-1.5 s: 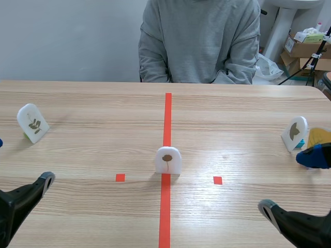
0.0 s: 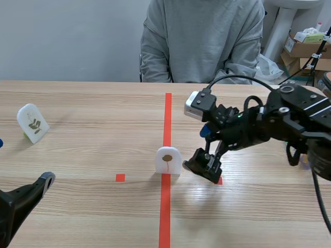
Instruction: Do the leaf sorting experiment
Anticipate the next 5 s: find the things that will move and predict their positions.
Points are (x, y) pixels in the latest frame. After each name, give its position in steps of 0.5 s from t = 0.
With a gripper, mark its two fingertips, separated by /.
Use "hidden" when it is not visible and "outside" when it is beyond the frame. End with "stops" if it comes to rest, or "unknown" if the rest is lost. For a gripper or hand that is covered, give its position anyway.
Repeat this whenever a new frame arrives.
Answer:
white tile with round brown stemmed leaf: (168, 160) (168, 160) (169, 160) (170, 158) (205, 147) (261, 142) (272, 154) stops
robot's right gripper: (183, 161)/(199, 134) (158, 169)/(172, 144) (164, 158)/(167, 153) (166, 151)/(168, 150) (204, 148)/(206, 147) (264, 132)/(266, 131) (273, 146)/(276, 146) (263, 155)/(290, 151) (272, 155)/(304, 149) (300, 118)/(329, 120) (328, 90)/outside

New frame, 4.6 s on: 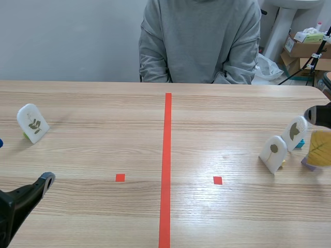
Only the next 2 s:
robot's left gripper: outside/(47, 173) outside/(47, 172) (13, 140)/(57, 171) stops
robot's right gripper: (313, 109)/outside (322, 108)/outside (318, 172)/outside stops

